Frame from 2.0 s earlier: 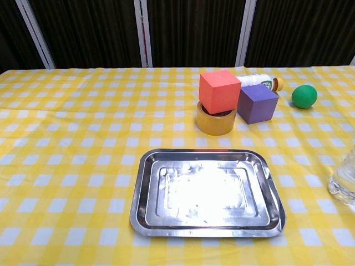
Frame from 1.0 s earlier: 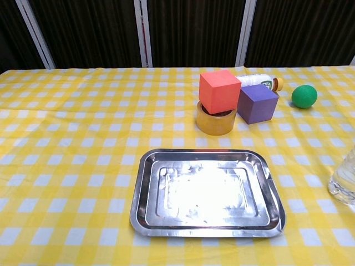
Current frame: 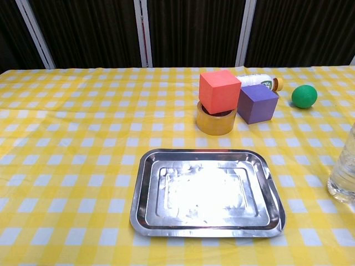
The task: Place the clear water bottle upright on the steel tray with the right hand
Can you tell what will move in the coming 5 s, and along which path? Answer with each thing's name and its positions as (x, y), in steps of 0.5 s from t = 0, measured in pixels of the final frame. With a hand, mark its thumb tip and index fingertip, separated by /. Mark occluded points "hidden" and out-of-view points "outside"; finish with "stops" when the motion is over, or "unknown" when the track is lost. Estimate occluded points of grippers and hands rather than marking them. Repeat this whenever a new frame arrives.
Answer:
clear water bottle: (348, 166) (347, 153) (349, 169) (344, 151) (309, 127) (302, 91) (312, 72) (321, 104) (314, 80) (314, 117) (329, 108)
right robot hand: outside (354, 148)/(337, 120) (354, 154)/(347, 138) (341, 138)/(335, 125) (279, 146)/(276, 130) (266, 111)/(265, 98) (282, 76)/(280, 63) (295, 107)/(291, 97) (297, 81)/(291, 61) (285, 140)/(279, 119) (307, 116)/(301, 100)

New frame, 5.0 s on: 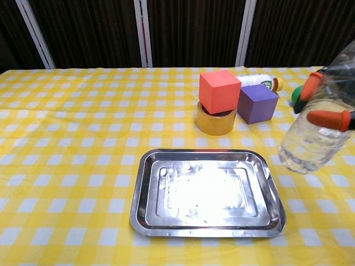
clear water bottle: (329, 108) hidden (301, 83) (331, 98) (332, 108) (274, 110) (225, 131) (233, 146) (237, 155) stops
right robot hand: (307, 116)/(301, 100) outside (268, 93)/(264, 79) (306, 103)/(303, 90) (306, 119)/(302, 105) (241, 134)/(242, 118) (195, 155)/(200, 139) (205, 168)/(207, 150) (219, 194)/(224, 136) (332, 180)/(322, 133) outside

